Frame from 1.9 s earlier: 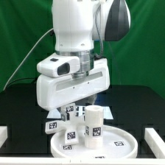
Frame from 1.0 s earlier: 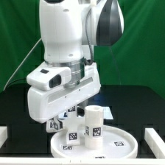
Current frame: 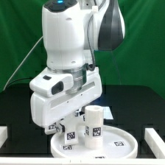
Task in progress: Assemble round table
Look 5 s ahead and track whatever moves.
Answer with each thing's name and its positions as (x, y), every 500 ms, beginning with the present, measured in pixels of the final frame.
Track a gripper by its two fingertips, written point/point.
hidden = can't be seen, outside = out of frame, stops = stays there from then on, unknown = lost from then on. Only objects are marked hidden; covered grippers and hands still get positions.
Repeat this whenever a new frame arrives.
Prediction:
white cross-shaped table base: (70, 123) (71, 122) (72, 122) (67, 104) (67, 92) (71, 86) (77, 82) (80, 82) (91, 90) (104, 92) (97, 93)
gripper: (62, 131)/(81, 120) (64, 131)/(79, 121) (66, 130)/(78, 122) (59, 111)/(71, 105) (59, 107)/(71, 101) (67, 89)/(79, 86) (69, 86)/(79, 85) (75, 84)/(83, 84) (95, 92)/(97, 96) (102, 93)/(106, 96) (96, 95)/(101, 97)

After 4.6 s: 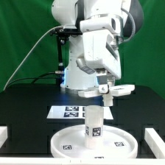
white cross-shaped table base: (107, 92) (94, 93) (92, 97) (95, 100) (95, 102) stops
gripper: (105, 93)/(109, 95) (93, 95)/(98, 97) (89, 99)/(95, 100) (92, 102)/(99, 104) (92, 102)/(100, 104) (92, 102)/(102, 103) (99, 93)/(110, 94) (98, 95)/(110, 95) (100, 86)/(118, 83) (99, 87)/(118, 84) (91, 87)/(117, 83)

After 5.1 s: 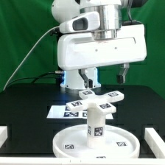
white cross-shaped table base: (95, 102) (95, 102) (95, 102) (95, 102) (95, 102) (95, 102) (95, 102) (96, 102) (95, 102) (99, 102) (102, 102)
white round tabletop with leg: (96, 139) (96, 139) (96, 139) (96, 139) (96, 139) (96, 139) (96, 139) (96, 139) (96, 139) (99, 139) (103, 139)
gripper: (92, 88)/(118, 84) (87, 87)/(116, 85) (87, 89)/(115, 87) (79, 96)/(108, 95) (80, 97)/(109, 96) (81, 99)/(110, 98) (82, 103)/(110, 102) (86, 103)/(106, 102) (86, 103)/(105, 102) (91, 102)/(106, 103) (96, 101)/(108, 103)

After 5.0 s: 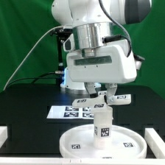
white cross-shaped table base: (102, 102) (104, 102) (107, 102) (110, 102) stops
white round tabletop with leg: (103, 139) (105, 139) (107, 139) (109, 139) stops
gripper: (96, 101)/(108, 103) (108, 101)/(109, 104) (107, 94)/(116, 96) (101, 94)/(126, 93) (98, 95)/(128, 91) (99, 95)/(128, 91) (93, 97)/(123, 93) (91, 103)/(120, 100) (94, 105)/(123, 102) (99, 105)/(118, 103) (103, 104)/(119, 106)

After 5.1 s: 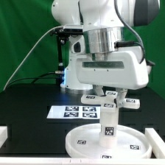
gripper: (104, 104)/(118, 106) (104, 103)/(118, 108) (103, 91)/(124, 94) (104, 94)/(133, 93) (99, 95)/(127, 92) (96, 99)/(123, 96) (96, 106)/(123, 102) (100, 105)/(119, 103) (101, 104)/(120, 105) (105, 104)/(116, 108) (104, 100)/(119, 105)

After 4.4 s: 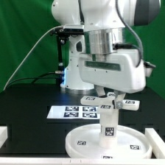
gripper: (105, 104)/(116, 107) (105, 103)/(117, 108) (101, 90)/(125, 92) (101, 95)/(130, 93) (96, 100)/(122, 95) (95, 104)/(121, 99) (100, 105)/(118, 102) (100, 104)/(119, 103) (101, 104)/(117, 106) (105, 103)/(114, 107) (106, 103)/(114, 108)

